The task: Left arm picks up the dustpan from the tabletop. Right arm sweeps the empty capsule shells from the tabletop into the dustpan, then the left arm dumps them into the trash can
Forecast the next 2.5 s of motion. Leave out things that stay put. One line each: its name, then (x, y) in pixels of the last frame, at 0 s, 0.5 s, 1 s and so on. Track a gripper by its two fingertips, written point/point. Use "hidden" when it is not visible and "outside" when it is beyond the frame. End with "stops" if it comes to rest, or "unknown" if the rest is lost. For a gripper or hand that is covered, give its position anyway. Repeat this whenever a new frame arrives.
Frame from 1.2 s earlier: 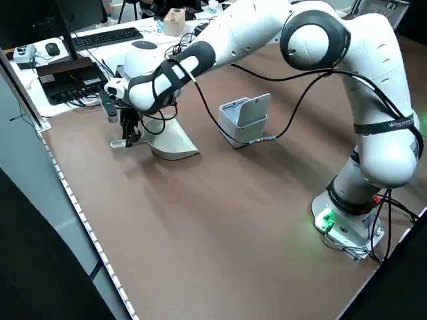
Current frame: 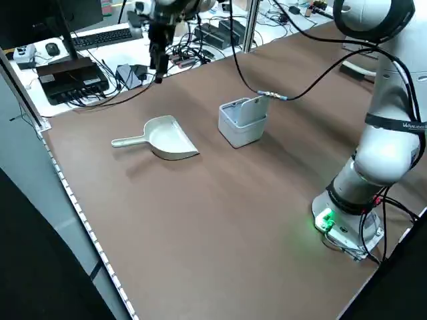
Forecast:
robot's left gripper: (150, 72)/(156, 85) (183, 46)/(183, 56) (212, 37)/(205, 44) (229, 28)/(214, 33) (249, 16)/(231, 19) (255, 4)/(236, 6)

